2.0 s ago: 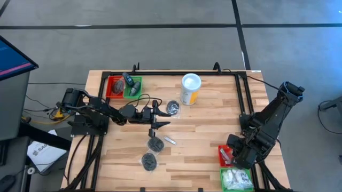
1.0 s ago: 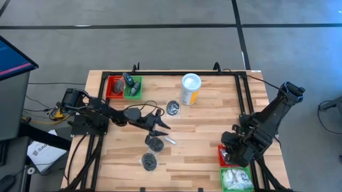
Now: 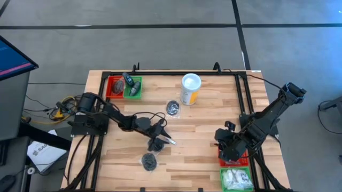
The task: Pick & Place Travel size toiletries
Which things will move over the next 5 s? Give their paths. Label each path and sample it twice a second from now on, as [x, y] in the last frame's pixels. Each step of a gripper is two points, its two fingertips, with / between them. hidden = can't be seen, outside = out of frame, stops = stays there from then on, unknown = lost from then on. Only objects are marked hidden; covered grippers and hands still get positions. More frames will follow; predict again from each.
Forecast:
small silver tube: [170, 140] [170, 140] [170, 140] [170, 140] [170, 140] [170, 140] [172, 139] [173, 136] [174, 130] [175, 124] [175, 121]
robot's left gripper: [171, 139]/[170, 143] [170, 137]/[169, 142] [169, 137]/[168, 141] [168, 137]/[167, 141] [168, 136]/[167, 141] [168, 137]/[168, 141] [170, 138]/[170, 140] [170, 136]/[170, 138] [174, 129]/[173, 131] [174, 122]/[174, 124] [175, 120]/[175, 122]
robot's right gripper: [215, 144]/[216, 139] [214, 144]/[215, 139] [214, 144]/[215, 139] [214, 144]/[215, 139] [214, 144]/[215, 139] [214, 143]/[215, 139] [213, 144]/[214, 139] [213, 144]/[214, 139] [212, 143]/[213, 138] [205, 140]/[205, 135] [195, 132]/[196, 127]

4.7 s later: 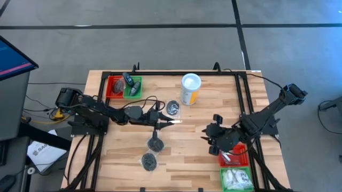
small silver tube: [175, 122] [175, 121] [175, 120] [174, 118] [175, 117] [178, 117] [182, 118] [182, 119] [184, 120] [196, 128] [208, 136]
robot's left gripper: [175, 121]/[174, 123] [175, 120]/[175, 122] [174, 119]/[174, 122] [174, 118]/[174, 120] [174, 116]/[174, 118] [182, 118]/[182, 120] [182, 118]/[182, 120] [182, 118]/[182, 120] stops
robot's right gripper: [201, 137]/[202, 132] [192, 129]/[193, 124] [185, 122]/[186, 117] [181, 120]/[182, 114] [180, 120]/[180, 114] [180, 120]/[180, 114] [180, 120]/[180, 117] [180, 120]/[180, 118] [181, 121]/[181, 120] [190, 127]/[190, 126] [205, 134]/[205, 132]

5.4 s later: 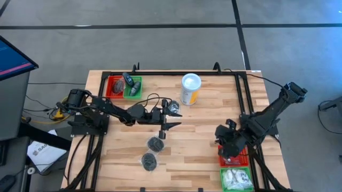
small silver tube: [217, 142] [223, 150] [228, 158] [231, 162] [230, 160] stops
robot's left gripper: [182, 117]/[182, 123] [182, 117]/[182, 123] [182, 117]/[182, 123] [182, 117]/[182, 123] [182, 117]/[182, 123] [183, 117]/[183, 122] [178, 111]/[179, 116] [173, 101]/[174, 105] [171, 99]/[172, 103] [175, 98]/[176, 102] [177, 99]/[178, 103]
robot's right gripper: [215, 140]/[216, 139] [226, 149]/[227, 148] [232, 153]/[232, 152] [232, 153]/[233, 151] [231, 153]/[232, 150] [226, 148]/[227, 146] [218, 143]/[219, 141] [212, 140]/[213, 138] [211, 140]/[212, 137] stops

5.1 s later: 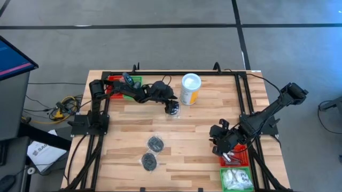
black disc in plastic wrap: [173, 108] [173, 108] [172, 108] [172, 108] [174, 110] [173, 109] [165, 104] [150, 96] [138, 88] [130, 85] [127, 85]
robot's left gripper: [177, 99]/[178, 103] [177, 102]/[178, 106] [177, 104]/[177, 105] [177, 104]/[177, 104] [180, 107]/[180, 107] [182, 109]/[182, 109] [170, 98]/[170, 98] [153, 88]/[153, 88] [139, 81]/[139, 81] [130, 76]/[130, 76] [121, 76]/[121, 76]

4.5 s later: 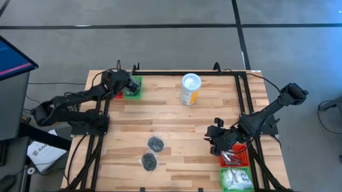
black disc in plastic wrap: [130, 85] [127, 85] [124, 86] [121, 86] [119, 86] [116, 86] [113, 85] [112, 84] stops
robot's left gripper: [130, 76]/[130, 76] [121, 76]/[121, 76] [120, 79]/[120, 79] [119, 80]/[119, 80] [119, 78]/[119, 78] [112, 81]/[112, 81] [107, 77]/[107, 77] [105, 76]/[105, 76] [106, 76]/[107, 76] [110, 76]/[113, 78] [130, 89]/[132, 91]

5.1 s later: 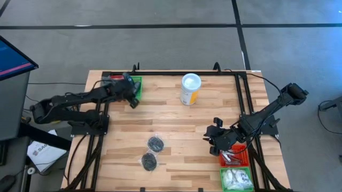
black disc in plastic wrap: [156, 144] [156, 144] [156, 144] [156, 144] [156, 144] [156, 144] [156, 145] [156, 146] [156, 144] [156, 139] [155, 135]
robot's left gripper: [133, 92]/[135, 94] [143, 106]/[145, 109] [149, 120]/[149, 123] [150, 127]/[151, 130] [154, 130]/[155, 133] [156, 132]/[157, 135] [156, 135]/[156, 138] [156, 136]/[156, 139] [157, 138]/[157, 138] [157, 135]/[157, 135] [154, 125]/[154, 125]

